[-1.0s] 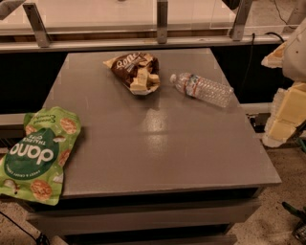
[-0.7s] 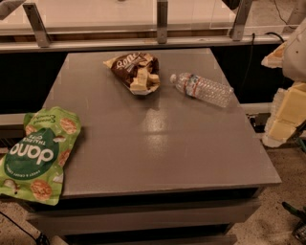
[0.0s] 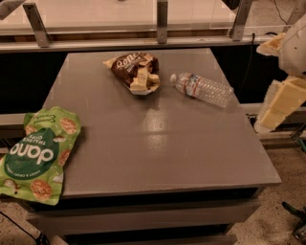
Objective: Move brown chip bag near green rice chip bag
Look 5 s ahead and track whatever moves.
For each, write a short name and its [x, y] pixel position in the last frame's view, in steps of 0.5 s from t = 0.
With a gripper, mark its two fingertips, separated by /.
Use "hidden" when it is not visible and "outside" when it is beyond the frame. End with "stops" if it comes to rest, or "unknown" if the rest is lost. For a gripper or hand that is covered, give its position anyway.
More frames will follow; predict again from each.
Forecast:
robot gripper with yellow fingers: [257, 50]/[259, 130] [228, 36]/[232, 111] [211, 38]/[216, 108] [192, 35]/[204, 103] [168, 37]/[186, 100] [151, 41]/[172, 101] [140, 46]/[162, 106] [133, 57]/[148, 97] [131, 60]/[141, 90] [133, 60]/[141, 84] [134, 59]/[141, 82]

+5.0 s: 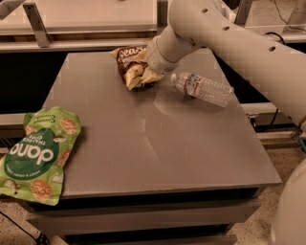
brown chip bag: [136, 66] [139, 67] [142, 68] [139, 71] [134, 70] [115, 68] [97, 71] [94, 71] [86, 71] [81, 74] [78, 76]
robot gripper with yellow fingers: [134, 59]/[141, 82] [136, 60]/[142, 81] [138, 63]/[144, 81] [136, 64]/[144, 81] [134, 62]/[142, 80] [121, 61]/[131, 80] [107, 65]/[118, 81] [104, 65]/[116, 81] [97, 66]/[109, 81] [92, 68]/[105, 82] [90, 69]/[103, 83]

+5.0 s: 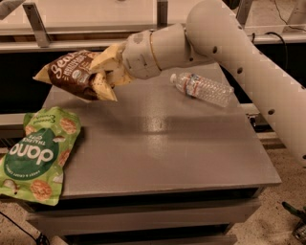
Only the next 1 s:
brown chip bag: [78, 76] [77, 80] [80, 91]
robot gripper with yellow fingers: [90, 69]/[103, 83] [86, 68]/[102, 85] [80, 64]/[105, 89]

